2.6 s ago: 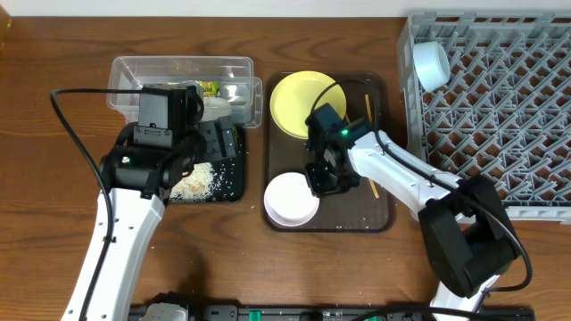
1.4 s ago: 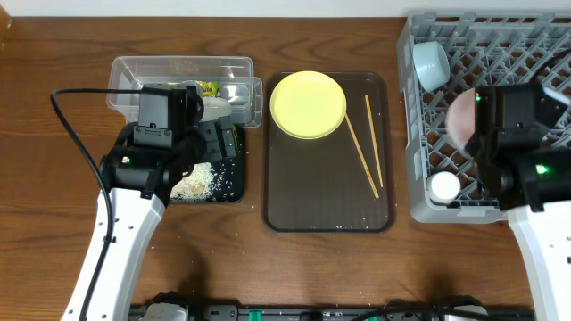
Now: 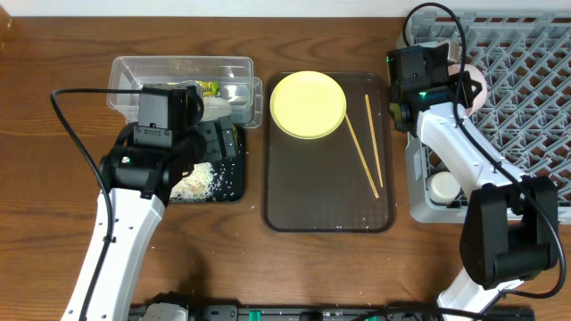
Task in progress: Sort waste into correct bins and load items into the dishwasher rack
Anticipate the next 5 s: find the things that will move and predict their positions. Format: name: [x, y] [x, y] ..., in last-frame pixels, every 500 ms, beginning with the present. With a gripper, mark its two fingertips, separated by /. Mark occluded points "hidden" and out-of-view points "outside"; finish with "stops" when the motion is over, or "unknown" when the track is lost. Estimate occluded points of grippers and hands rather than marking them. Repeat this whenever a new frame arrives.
pale pink bowl: [464, 88] [456, 101] [448, 114] [444, 121] [441, 124] [438, 128] hidden hidden hidden hidden [437, 129]
yellow plate: [308, 104] [308, 104] [308, 104] [308, 104] [308, 104] [308, 104] [314, 100] [325, 92] [351, 78] [415, 72] [479, 67]
robot's right gripper: [479, 87]/[479, 87] [483, 94]/[483, 94] [450, 103]/[462, 97] [408, 112]/[431, 99] [318, 95]/[349, 80] [336, 125]/[352, 131] [333, 129]/[344, 134] [340, 136]/[340, 136] [410, 67]/[410, 67] [563, 57]/[563, 57] [544, 60]/[544, 60]

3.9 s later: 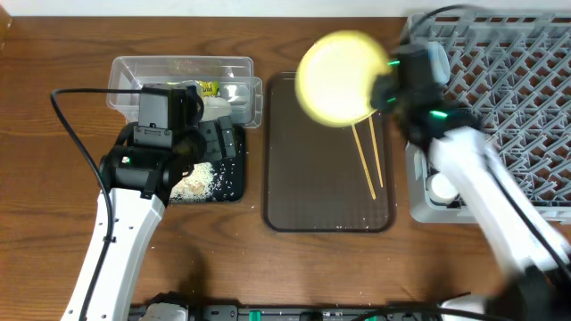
yellow plate: [343, 78] [406, 73] [470, 68] [490, 69] [486, 74] stops
robot's right gripper: [386, 82]/[386, 82] [555, 57]/[555, 57] [548, 59]/[548, 59] [524, 65]/[525, 65] [501, 49]/[530, 50] [464, 38]/[518, 38] [355, 93]/[387, 89] [351, 157]/[370, 154] [362, 175]/[376, 172] [364, 181]/[367, 180] [366, 177]/[366, 177]

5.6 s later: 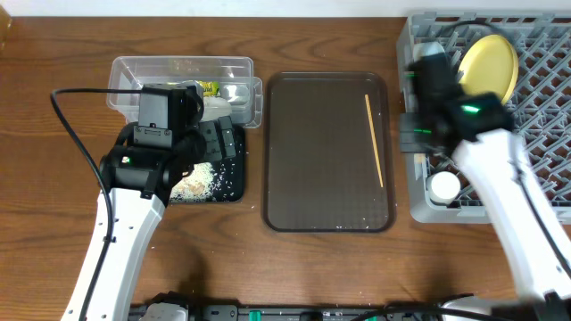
wooden chopstick: [417, 109] [495, 103] [493, 128] [472, 160] [474, 160] [474, 160] [474, 160] hidden hidden hidden hidden
wooden chopstick: [374, 141] [374, 141] [374, 141] [374, 141] [374, 141] [374, 141] [374, 141] [372, 141] [368, 142] [385, 125] [429, 122]
robot's right gripper: [424, 137]/[424, 137] [495, 140]/[495, 140] [496, 160]/[496, 160] [485, 168]/[499, 166] [441, 109]/[454, 108] [355, 112]/[377, 107] [356, 139]/[374, 135] [361, 139]/[377, 136] [366, 140]/[366, 140] [380, 121]/[380, 121] [485, 103]/[485, 103]

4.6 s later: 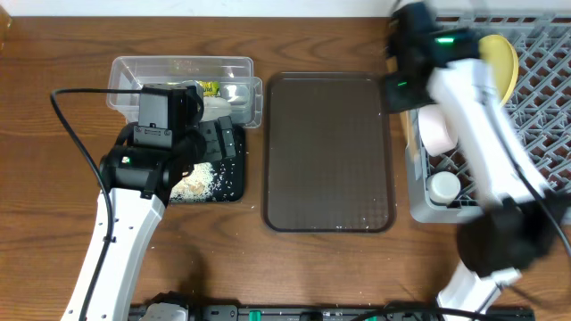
wooden chopstick: [401, 106] [437, 125] [473, 145] [482, 156] [475, 160] stops
robot's right gripper: [401, 102]/[401, 102] [488, 115]/[488, 115] [485, 135]/[485, 135] [483, 140]/[495, 138] [452, 135]/[499, 127] [466, 111]/[531, 93] [464, 152]/[539, 126] [432, 163]/[495, 141] [401, 189]/[451, 171] [402, 190]/[452, 174] [401, 192]/[450, 176]

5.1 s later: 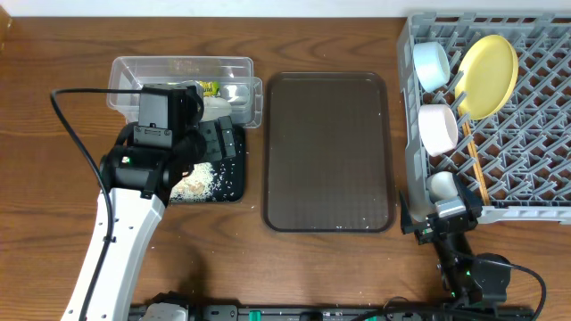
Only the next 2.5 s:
robot's left gripper: [190, 134]/[233, 129] [160, 131]/[207, 127] [149, 169]/[196, 168] [153, 181]/[198, 180] stops

